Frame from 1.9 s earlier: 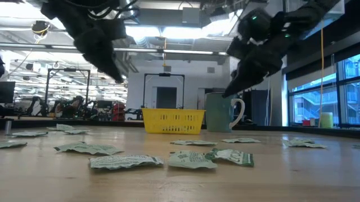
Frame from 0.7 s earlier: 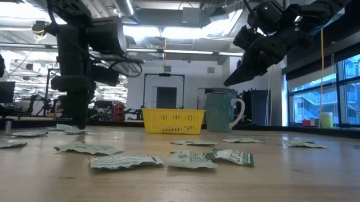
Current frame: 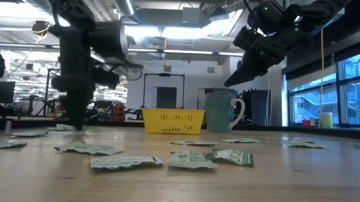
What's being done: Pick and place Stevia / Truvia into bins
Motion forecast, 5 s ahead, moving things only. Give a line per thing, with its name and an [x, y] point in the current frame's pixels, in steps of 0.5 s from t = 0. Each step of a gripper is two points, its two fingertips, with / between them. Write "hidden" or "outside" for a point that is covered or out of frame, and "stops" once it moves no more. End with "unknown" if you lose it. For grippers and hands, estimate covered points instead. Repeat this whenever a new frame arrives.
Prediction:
green sweetener packet: [76, 130] [144, 93] [162, 97] [163, 116] [165, 127] stops
robot's left gripper: [81, 128]/[81, 128] [158, 82]/[158, 82] [162, 99]/[162, 99] [159, 111]/[159, 111] [158, 103]/[159, 104] [112, 94]/[114, 94] [81, 107]/[82, 108] [68, 118]/[70, 119] [67, 123]/[68, 124] stops

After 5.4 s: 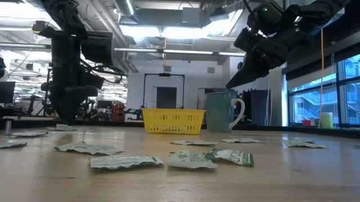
green sweetener packet: [65, 127] [65, 127] [65, 127] [66, 125] [75, 123] [102, 119] [139, 107] [163, 105] [165, 128] stops
green sweetener packet: [60, 129] [60, 129] [60, 129] [60, 129] [70, 129] [72, 129] stops
robot's left gripper: [66, 123]/[70, 125] [66, 124]/[68, 125] [60, 131]/[62, 132] [61, 132]/[61, 132] [75, 126]/[75, 126] [96, 124]/[96, 124] [159, 90]/[159, 90] [161, 109]/[161, 109] [158, 108]/[159, 108] [113, 102]/[113, 102] [79, 120]/[80, 120]

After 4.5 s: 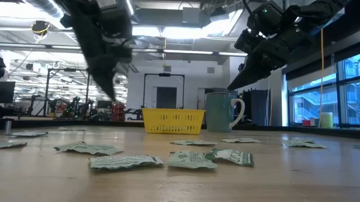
green sweetener packet: [73, 129] [73, 129] [72, 129] [72, 129] [71, 129] [84, 125] [128, 111] [161, 84] [166, 99] [166, 126] [166, 127]
robot's left gripper: [113, 102]/[113, 102] [79, 120]/[80, 120] [71, 124]/[73, 125] [65, 131]/[66, 132] [66, 132]/[66, 132] [83, 125]/[83, 125] [128, 113]/[128, 113] [165, 80]/[165, 80] [163, 100]/[163, 100] [160, 106]/[160, 105] [155, 92]/[155, 91]

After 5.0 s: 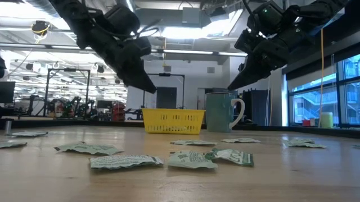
green sweetener packet: [240, 140] [240, 140] [240, 140] [235, 140] [226, 127] [212, 114] [197, 113] [183, 112] [180, 124] [180, 127] [180, 127]
robot's right gripper: [231, 88]/[230, 89] [244, 78]/[238, 80] [245, 116]/[239, 115] [248, 144]/[241, 143] [243, 144]/[242, 144] [204, 90]/[204, 90] [187, 102]/[187, 102] [187, 112]/[187, 112] [187, 110]/[186, 108] [186, 97]/[183, 96] [199, 105]/[192, 104]

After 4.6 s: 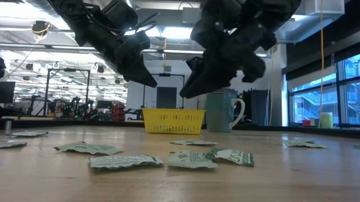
green sweetener packet: [193, 143] [192, 142] [190, 141] [188, 140] [185, 122] [181, 105] [180, 105] [179, 122] [179, 126] stops
robot's left gripper: [155, 86]/[156, 85] [155, 86]/[155, 86] [156, 86]/[156, 85] [156, 85]/[156, 85] [156, 85]/[156, 85] [156, 85]/[156, 85] [156, 85]/[156, 85] [156, 86]/[156, 85] [153, 84]/[152, 84] [132, 98]/[128, 96] [52, 121]/[51, 119]
robot's right gripper: [189, 95]/[184, 94] [199, 113]/[192, 111] [199, 143]/[196, 141] [198, 141]/[197, 141] [190, 80]/[190, 80] [186, 94]/[186, 94] [184, 103]/[184, 103] [186, 95]/[186, 93] [225, 76]/[225, 75] [226, 70]/[226, 70] [226, 70]/[226, 70]

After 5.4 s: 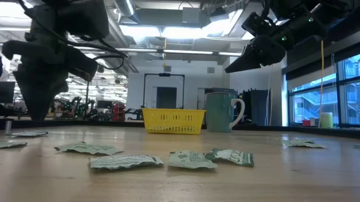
green sweetener packet: [30, 134] [29, 134] [28, 134] [64, 122] [153, 91] [164, 104] [170, 115] [169, 122] [169, 125] stops
robot's left gripper: [39, 121]/[36, 120] [34, 131]/[30, 131] [27, 138]/[24, 139] [48, 128]/[47, 127] [153, 92]/[153, 92] [173, 95]/[173, 96] [170, 109]/[171, 110] [164, 80]/[165, 80] [152, 70]/[153, 70] [154, 71]/[156, 71] [155, 76]/[155, 74]
robot's right gripper: [227, 71]/[227, 71] [227, 71]/[227, 71] [227, 71]/[227, 71] [227, 71]/[227, 71] [227, 71]/[227, 71] [227, 72]/[227, 72] [227, 72]/[227, 72] [231, 74]/[231, 73] [236, 70]/[237, 69] [232, 68]/[234, 67] [227, 62]/[226, 63]

